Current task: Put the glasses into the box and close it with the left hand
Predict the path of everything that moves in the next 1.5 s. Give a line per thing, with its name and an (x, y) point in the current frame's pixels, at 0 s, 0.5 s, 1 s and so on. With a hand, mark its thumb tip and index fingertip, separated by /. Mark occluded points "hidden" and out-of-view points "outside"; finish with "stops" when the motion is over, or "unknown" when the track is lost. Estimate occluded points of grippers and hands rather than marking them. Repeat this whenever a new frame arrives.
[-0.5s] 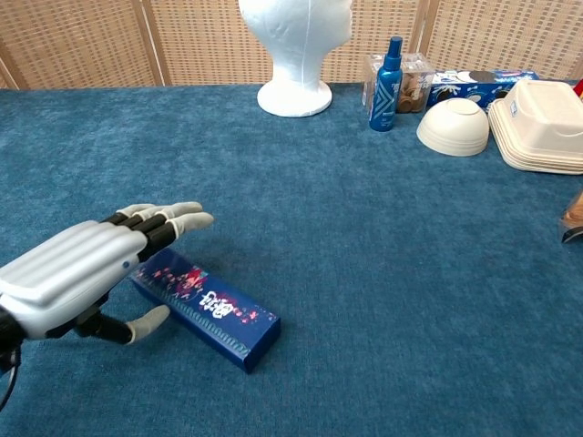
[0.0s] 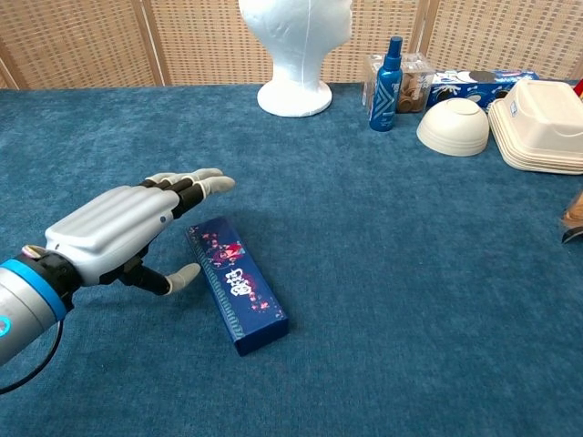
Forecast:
left robot hand: (198, 267)/(220, 172) (161, 264)/(189, 167) outside outside

